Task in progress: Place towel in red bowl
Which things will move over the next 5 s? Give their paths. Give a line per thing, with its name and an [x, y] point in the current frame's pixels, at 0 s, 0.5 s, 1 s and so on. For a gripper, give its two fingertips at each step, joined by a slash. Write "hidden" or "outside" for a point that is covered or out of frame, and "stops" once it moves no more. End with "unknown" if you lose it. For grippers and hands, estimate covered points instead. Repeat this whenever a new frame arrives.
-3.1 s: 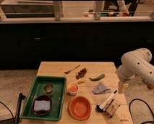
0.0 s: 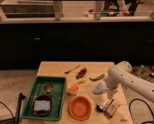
robot's right gripper: [109, 96]/[103, 80] [108, 96]/[102, 81] [109, 97]/[102, 82] [108, 97]/[102, 81] [105, 96]/[102, 81] [104, 95]/[101, 80] [103, 95]/[101, 81] [102, 93]/[101, 83] [102, 88]/[101, 87] [101, 88]/[101, 87] [101, 87]/[101, 86]

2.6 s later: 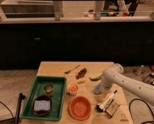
grey-blue towel: [101, 89] [100, 89] [100, 89] [99, 90] [99, 90] [98, 90] [98, 90] [97, 90] [96, 90] [95, 91] [94, 93]
robot's right gripper: [103, 95]/[101, 80] [103, 95]/[101, 81] [102, 92]/[101, 84] [102, 88]/[101, 87] [101, 87]/[101, 87] [102, 86]/[101, 86] [103, 85]/[103, 84] [102, 85]/[102, 84] [101, 88]/[100, 87] [100, 91]/[100, 90] [98, 94]/[97, 93]

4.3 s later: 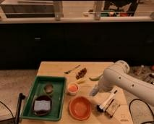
grey-blue towel: [96, 90] [95, 92] [93, 94] [92, 96] [90, 98] [89, 99] [88, 101] [86, 103] [85, 105] [83, 107] [82, 109]
robot's right gripper: [100, 89]/[99, 88] [100, 92]/[99, 91] [96, 96]/[96, 95] [93, 100]/[92, 99] [91, 101]/[90, 100] [90, 103]/[89, 102] [89, 103]/[88, 103] [88, 104]/[87, 103] [86, 104]/[85, 104] [86, 105]/[85, 104] [85, 104]/[84, 104]

